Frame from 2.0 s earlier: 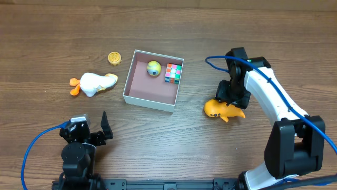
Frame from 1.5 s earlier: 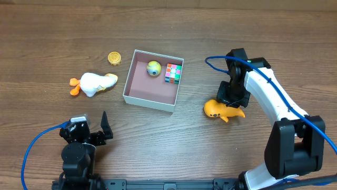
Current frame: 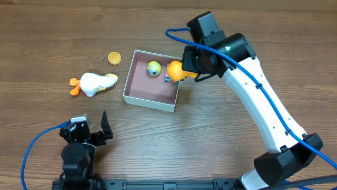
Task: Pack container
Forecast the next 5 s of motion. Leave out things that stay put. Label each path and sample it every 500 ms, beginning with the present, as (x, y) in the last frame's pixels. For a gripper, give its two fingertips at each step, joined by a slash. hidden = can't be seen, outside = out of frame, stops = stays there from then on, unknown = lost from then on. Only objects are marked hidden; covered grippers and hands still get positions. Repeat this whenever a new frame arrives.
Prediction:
orange toy whale: (189, 71) (172, 77) (155, 87) (156, 91) stops
robot's right gripper: (190, 64)/(191, 64) (165, 69)/(166, 69) (158, 80)/(158, 80) (159, 86)/(159, 86) (159, 90)/(160, 90) (151, 84)/(162, 90) (153, 85)/(165, 91) (151, 75)/(165, 78) (156, 63)/(175, 62) (241, 34)/(261, 45) (264, 37)/(288, 54)

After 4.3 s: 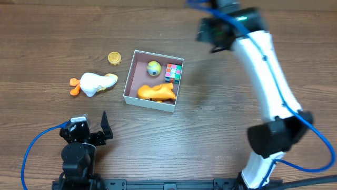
robot's left gripper: (77, 118)/(104, 113) (77, 118)/(104, 113) (83, 112)/(109, 109) (75, 97)/(103, 108) (86, 76)/(116, 73) (95, 92)/(122, 84) (84, 58)/(110, 57) (88, 34)/(113, 39) (104, 47)/(126, 51) (108, 53)/(126, 54) (109, 58)/(125, 59)
robot's right gripper: (206, 34)/(226, 41) (263, 35)/(287, 52) (264, 37)/(287, 54) stops

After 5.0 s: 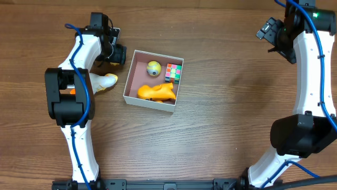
small round yellow toy wheel: (114, 58) (114, 58) (112, 50) (113, 39) (138, 49) (148, 60) (146, 67) (143, 68) (142, 68) (141, 66) (142, 64)
robot's left gripper: (109, 58)/(125, 59) (111, 57)/(123, 58) (109, 58)/(120, 58) (104, 34)/(117, 34) (136, 47)/(148, 50) (145, 61)/(156, 65) (142, 62)/(153, 65) (137, 66)/(148, 67) (137, 66)/(148, 67) (135, 65)/(146, 66) (135, 61)/(146, 62)

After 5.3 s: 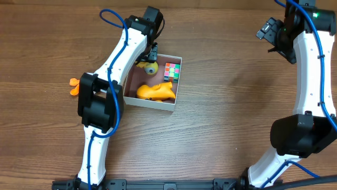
small round yellow toy wheel: (143, 62) (140, 64) (140, 63) (140, 65) (146, 66) (155, 67) (153, 66) (145, 65) (138, 64) (136, 67) (134, 70)
yellow and grey ball: (151, 68) (151, 68) (148, 68) (149, 68) (151, 69) (155, 69) (153, 70) (147, 70) (145, 69) stops
multicoloured puzzle cube: (172, 72) (171, 72) (170, 72) (170, 72) (170, 72) (170, 72) (170, 72) (170, 72) (167, 71) (166, 70) (165, 70)
robot's left gripper: (136, 59)/(147, 59) (134, 62)/(145, 63) (132, 60)/(144, 60) (134, 63)/(145, 63) (140, 64)/(151, 63) (149, 65)/(160, 64) (150, 60)/(161, 60) (139, 61)/(151, 61) (128, 61)/(139, 61) (127, 67)/(138, 66) (125, 66)/(139, 65)

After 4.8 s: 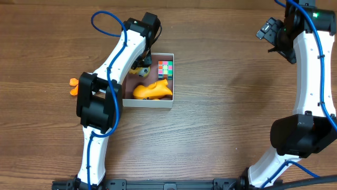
white plush duck: (93, 84) (93, 84) (93, 84) (93, 84) (93, 84) (93, 84) (93, 84) (93, 84) (93, 84) (93, 83) (83, 65)
robot's left gripper: (127, 66)/(138, 66) (124, 65)/(141, 64) (124, 67)/(137, 67) (124, 54)/(140, 53) (105, 47)/(123, 45) (72, 47)/(93, 40) (79, 66)/(96, 61) (89, 75)/(104, 70) (92, 83)/(103, 79) (97, 80)/(98, 80) (87, 58)/(88, 58)

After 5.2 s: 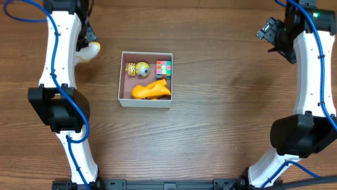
white plush duck: (76, 53) (112, 50) (134, 58) (141, 71) (139, 80) stops
robot's left gripper: (77, 49)/(77, 49) (112, 40)/(112, 40) (142, 47)/(142, 47) (142, 64)/(142, 64) (141, 74)/(141, 74) (138, 80)/(141, 79) (131, 84)/(150, 78) (134, 77)/(153, 72) (135, 58)/(156, 54) (100, 34)/(129, 25) (97, 37)/(125, 25)

